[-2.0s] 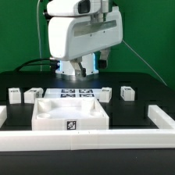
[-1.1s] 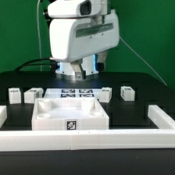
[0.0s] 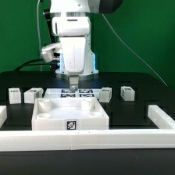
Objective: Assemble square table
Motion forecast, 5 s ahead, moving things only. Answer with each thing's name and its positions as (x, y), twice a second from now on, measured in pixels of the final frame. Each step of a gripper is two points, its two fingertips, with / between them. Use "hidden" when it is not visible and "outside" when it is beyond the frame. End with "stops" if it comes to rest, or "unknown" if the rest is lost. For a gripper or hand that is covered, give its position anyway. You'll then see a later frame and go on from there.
white square tabletop: (69, 114) (69, 114) (69, 114) (66, 115) (69, 115) (77, 116) (103, 118) (119, 118) stops
gripper: (74, 90)/(71, 83) (69, 101)/(68, 93) (69, 111)/(69, 101) (69, 107)/(69, 105) (68, 106)/(68, 105) (80, 107)/(80, 106) (103, 109)/(103, 108) (115, 110)/(114, 109) (115, 112)/(112, 106) (112, 101)/(111, 92) (111, 89)/(113, 81)

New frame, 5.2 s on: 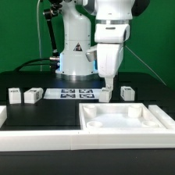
white table leg with markers: (128, 94) (128, 94) (128, 94) (128, 94) (128, 94) (128, 94) (128, 94) (128, 94) (127, 93) (127, 93) (127, 85)
gripper: (111, 89)/(113, 82) (113, 84)/(129, 80) (112, 84)/(133, 81) (119, 87)/(141, 85) (119, 87)/(140, 85) (121, 88)/(142, 85) (120, 88)/(140, 86) (120, 94)/(140, 91) (119, 96)/(139, 93) (125, 95)/(134, 94) (126, 87)/(135, 85)

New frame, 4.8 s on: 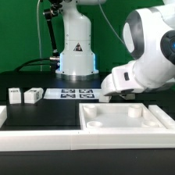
white table leg with markers: (127, 92) (126, 79) (124, 76) (121, 73) (121, 71) (124, 74) (125, 76) (129, 82) (137, 87) (146, 91) (148, 96)
gripper: (125, 94)/(134, 93) (123, 76)/(132, 74) (123, 80)/(132, 78) (119, 70)/(129, 68) (117, 66)/(128, 65) (116, 67)/(127, 66) (120, 67)/(132, 65) (128, 70)/(141, 69) (127, 72)/(140, 71) (141, 80)/(154, 78) (145, 84)/(158, 82)

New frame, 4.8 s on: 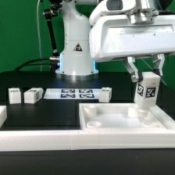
white table leg with markers: (147, 93) (151, 100) (154, 105) (155, 107) (155, 107) stops
gripper: (141, 80)/(154, 79) (146, 87)/(159, 85) (149, 92)/(161, 90) (150, 95)/(162, 93) (143, 96)/(166, 94) (140, 96)/(167, 93) (140, 84)/(167, 81) (139, 91)/(165, 86) (137, 91)/(164, 85) (140, 95)/(168, 89) (145, 94)/(162, 90)

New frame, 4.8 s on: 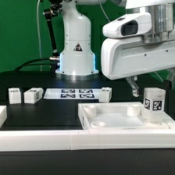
gripper: (142, 94)/(165, 89) (147, 93)/(160, 90) (148, 93)/(162, 91) (149, 93)/(163, 92) (151, 92)/(163, 92) (148, 91)/(172, 91) (144, 93)/outside (143, 96)/(171, 90) (149, 96)/(167, 90) (153, 94)/(163, 91) (150, 94)/(164, 92)

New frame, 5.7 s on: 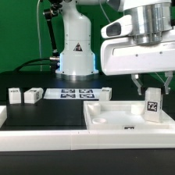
gripper: (147, 94)/(161, 93) (149, 93)/(161, 94) (148, 93)/(166, 95) (143, 93)/(173, 93) (140, 95)/(172, 93) (143, 97)/(168, 91) (150, 95)/(161, 93) (148, 95)/(162, 93) (148, 94)/(162, 94) (150, 94)/(162, 95) (146, 93)/(170, 95)

